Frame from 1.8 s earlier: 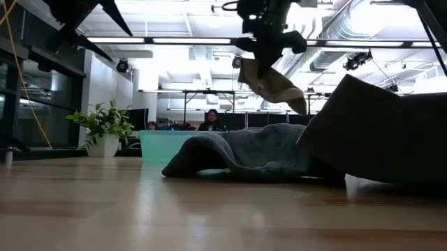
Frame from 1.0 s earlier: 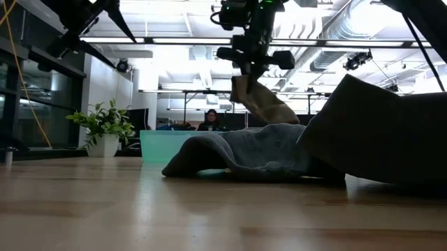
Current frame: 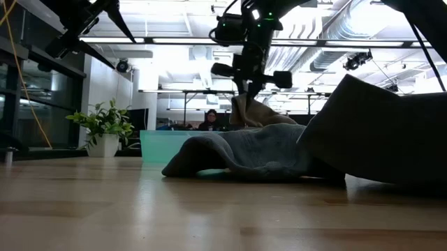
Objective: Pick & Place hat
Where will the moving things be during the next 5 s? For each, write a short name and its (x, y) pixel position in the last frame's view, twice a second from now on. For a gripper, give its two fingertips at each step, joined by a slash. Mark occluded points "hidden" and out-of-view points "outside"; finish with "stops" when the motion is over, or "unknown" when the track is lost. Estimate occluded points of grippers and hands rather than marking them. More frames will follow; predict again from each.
tan hat: (261, 118) (261, 127) (259, 130) (258, 134) stops
robot's right gripper: (242, 111)/(242, 111) (249, 126)/(249, 126) (246, 128)/(246, 128) (245, 140)/(245, 140) (245, 140)/(242, 139) (248, 141)/(238, 138) (250, 131)/(238, 128) (250, 110)/(238, 106) (254, 78)/(246, 75) (256, 51)/(253, 53) (264, 48)/(267, 55)

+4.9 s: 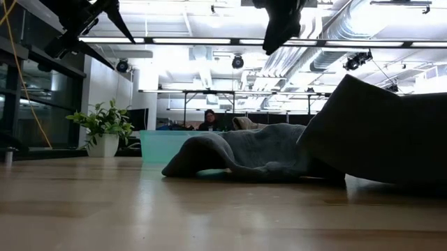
robot's left gripper: (118, 64)/(136, 44) (119, 64)/(137, 44) (128, 74)/(149, 54) (124, 67)/(145, 43) (118, 47)/(136, 13) (134, 56)/(137, 34) (139, 62)/(142, 42) (141, 61)/(144, 41) stops
robot's right gripper: (264, 49)/(267, 54) (279, 49)/(282, 58) (304, 48)/(306, 58) (338, 80)/(339, 87) (367, 94)/(371, 106) (376, 99)/(379, 111) (384, 112)/(391, 126) (389, 129)/(398, 143) (396, 135)/(406, 152) (401, 142)/(406, 151) (402, 147)/(403, 148)

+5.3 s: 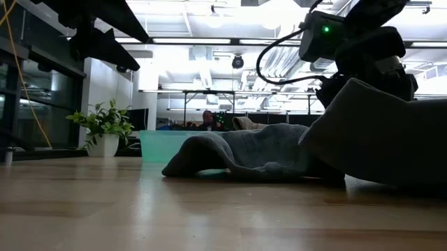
dark gray hat: (384, 137) (385, 114) (384, 87) (361, 49) (298, 36) (269, 17) (256, 5) (251, 0) (251, 0) (246, 1) (239, 3)
robot's left gripper: (139, 62)/(147, 39) (142, 58)/(150, 31) (141, 58)/(151, 30) (152, 41)/(162, 5) (154, 34)/outside (156, 33)/outside (171, 18)/outside (201, 1)/outside outside outside outside
robot's right gripper: (404, 143)/(404, 144) (383, 89)/(383, 90) (377, 45)/(377, 46) (345, 11)/(345, 11) (308, 4)/(308, 5) outside outside outside outside outside outside

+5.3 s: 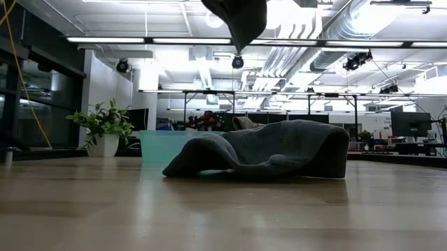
dark gray hat: (235, 3) (225, 8) (220, 9) (219, 8) (218, 9) (218, 10) (218, 10) (221, 18) (231, 13) (223, 28) (197, 62)
robot's left gripper: outside outside outside outside outside (210, 2)/(211, 2) (210, 4)/(210, 4) (209, 4)/(209, 4) (208, 8)/(208, 8) (209, 8)/(209, 8) (205, 18)/(205, 18)

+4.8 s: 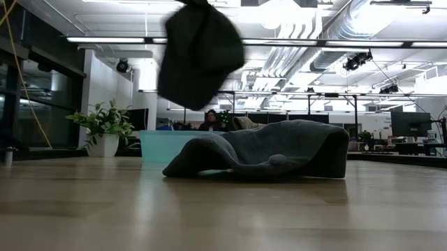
dark gray hat: (199, 54) (194, 73) (219, 87) (209, 96) (198, 107) (201, 119) (205, 134) stops
robot's left gripper: (207, 9)/(207, 9) (206, 29)/(206, 29) (203, 47)/(203, 47) (199, 58)/(199, 58) (200, 65)/(200, 65) (207, 78)/(207, 78) (208, 73)/(208, 73) (204, 83)/(204, 83) (182, 76)/(182, 76) (178, 76)/(178, 76) (182, 92)/(182, 92)
robot's right gripper: outside outside outside outside outside outside outside (255, 29)/(261, 35) (249, 64)/(251, 67) (245, 83)/(245, 83) (251, 88)/(251, 88)

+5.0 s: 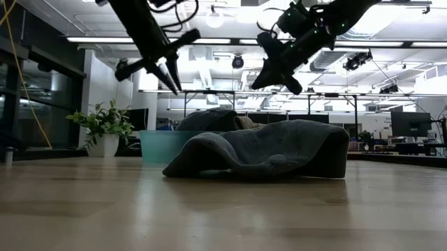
dark gray hat: (205, 134) (205, 134) (205, 134) (205, 134) (205, 134) (205, 133) (205, 132) (204, 130) (197, 123) (190, 127) (186, 131)
robot's left gripper: (182, 92)/(182, 92) (187, 97)/(187, 97) (200, 86)/(200, 86) (211, 91)/(211, 91) (217, 99)/(217, 99) (213, 97)/(213, 97) (207, 102)/(207, 101) (169, 124)/(169, 124) (126, 123)/(126, 123) (111, 119)/(111, 119) (110, 119)/(110, 119)
robot's right gripper: (251, 88)/(251, 88) (242, 106)/(242, 106) (240, 117)/(240, 117) (235, 115)/(235, 115) (240, 119)/(240, 119) (244, 120)/(240, 117) (231, 114)/(225, 108) (225, 109)/(225, 109) (213, 98)/(213, 98) (205, 118)/(205, 118) (202, 123)/(202, 123)

